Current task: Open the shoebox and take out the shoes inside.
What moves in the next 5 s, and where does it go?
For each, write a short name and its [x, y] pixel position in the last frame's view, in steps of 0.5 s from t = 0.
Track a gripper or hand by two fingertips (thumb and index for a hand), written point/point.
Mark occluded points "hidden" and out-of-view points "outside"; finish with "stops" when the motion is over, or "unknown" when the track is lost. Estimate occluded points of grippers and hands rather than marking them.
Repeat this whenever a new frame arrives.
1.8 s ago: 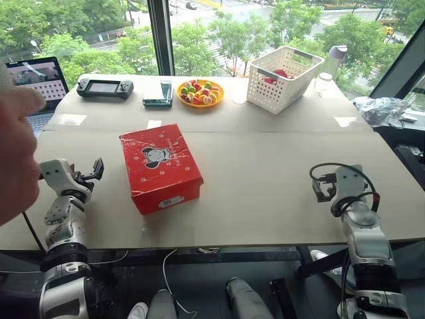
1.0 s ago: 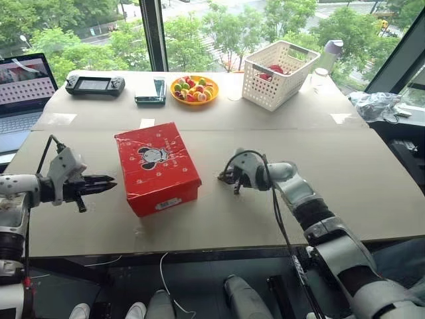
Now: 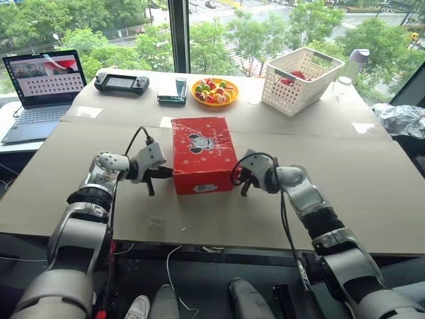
red shoebox: [203, 156] [199, 156] [195, 156] [190, 156] [186, 156] [182, 156] [174, 155] [164, 149] [141, 137] [146, 148] [150, 153]
left gripper: [179, 173]/[177, 171] [173, 168]/[172, 165] [169, 163]/[167, 161] [127, 180]/[126, 177] [116, 192]/[115, 190] [122, 194]/[120, 192] [128, 193]/[127, 191] [134, 193]/[132, 191] [141, 193]/[139, 190] [118, 167]/[116, 164] [110, 157]/[109, 154]
right gripper: [232, 176]/[233, 173] [228, 181]/[229, 178] [224, 184]/[226, 181] [222, 181]/[222, 179] [217, 167]/[218, 164] [224, 168]/[225, 166] [203, 160]/[204, 158] [167, 127]/[168, 124] [102, 45]/[104, 42] [148, 110]/[149, 107] [168, 145]/[169, 142]

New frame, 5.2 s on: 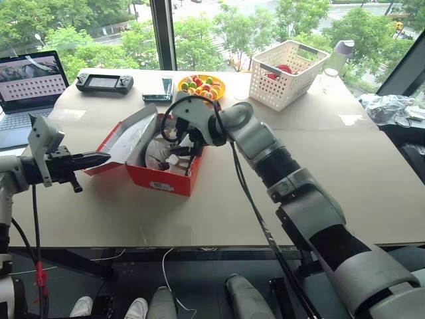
white sneaker with brown marking: [181, 156] [181, 156] [182, 155] [182, 155] [182, 156] [181, 156] [181, 125] [224, 138] [266, 150] [271, 154] [270, 154]
left gripper: [111, 157]/[110, 155] [118, 164]/[116, 161] [119, 166]/[118, 163] [121, 165]/[120, 163] [123, 167]/[122, 165] [122, 166]/[121, 163] [124, 165]/[123, 163] [125, 164]/[124, 162] [127, 163]/[126, 161] [131, 163]/[130, 160] [134, 161]/[133, 159]
right gripper: [169, 152]/[170, 149] [169, 142]/[171, 138] [176, 142]/[177, 137] [178, 150]/[179, 144] [179, 155]/[183, 152] [179, 150]/[183, 147] [184, 112]/[189, 107] [225, 128]/[231, 123] [265, 144]/[270, 138] [278, 143]/[285, 138] [190, 99]/[193, 95]

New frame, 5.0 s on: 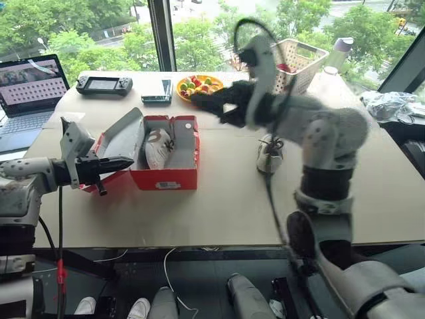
white sneaker with brown marking: [158, 150] [165, 147] [164, 148] [163, 148] [165, 148] [163, 148] [163, 148] [162, 148] [159, 151] [160, 159] [165, 157]
left gripper: [134, 161]/[133, 159] [140, 163]/[139, 160] [139, 163]/[137, 161] [137, 164]/[136, 162] [136, 165]/[135, 163] [133, 166]/[131, 163] [130, 166]/[129, 163] [126, 165]/[125, 163] [126, 165]/[124, 163] [132, 163]/[131, 160] [133, 163]/[132, 161]
right gripper: [190, 99]/[193, 95] [153, 150]/[155, 147] [161, 158]/[165, 153] [160, 158]/[164, 153] [149, 149]/[152, 145] [156, 154]/[160, 149] [150, 153]/[153, 148] [153, 156]/[158, 152] [156, 161]/[162, 158] [159, 170]/[164, 165] [152, 158]/[155, 154]

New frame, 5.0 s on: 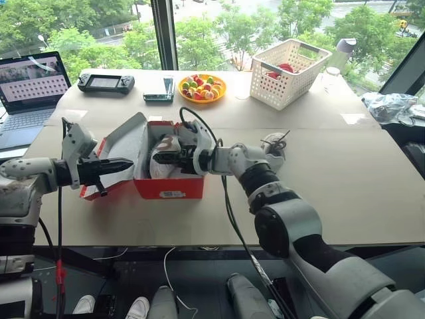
red shoebox: [151, 158] [152, 158] [153, 159] [153, 159] [153, 158] [156, 156] [159, 156] [164, 154] stops
white sneaker with brown marking: [273, 154] [273, 154] [273, 155] [273, 156] [274, 155] [279, 156] stops
white sneaker with brown marking: [165, 157] [166, 157] [167, 157] [164, 157] [169, 140] [186, 101] [299, 82] [340, 155] [309, 163] stops
left gripper: [133, 163]/[132, 161] [132, 163]/[131, 161] [131, 163]/[130, 161] [131, 163]/[129, 161] [131, 162]/[130, 160] [133, 162]/[132, 159] [139, 161]/[137, 159] [144, 162]/[143, 159] [145, 162]/[143, 160] [137, 153]/[135, 151] [129, 144]/[127, 142]
right gripper: [152, 158]/[155, 154] [160, 159]/[163, 153] [167, 159]/[172, 152] [167, 158]/[173, 150] [172, 136]/[181, 129] [190, 89]/[202, 80] [305, 72]/[313, 62] [344, 150]/[349, 143] [303, 161]/[311, 155] [289, 156]/[298, 149] [274, 150]/[284, 144]
hand on the right: outside outside outside [392, 136]/[390, 142] [386, 139]/[382, 145] [391, 136]/[382, 141] outside outside [405, 142]/[396, 140] outside outside

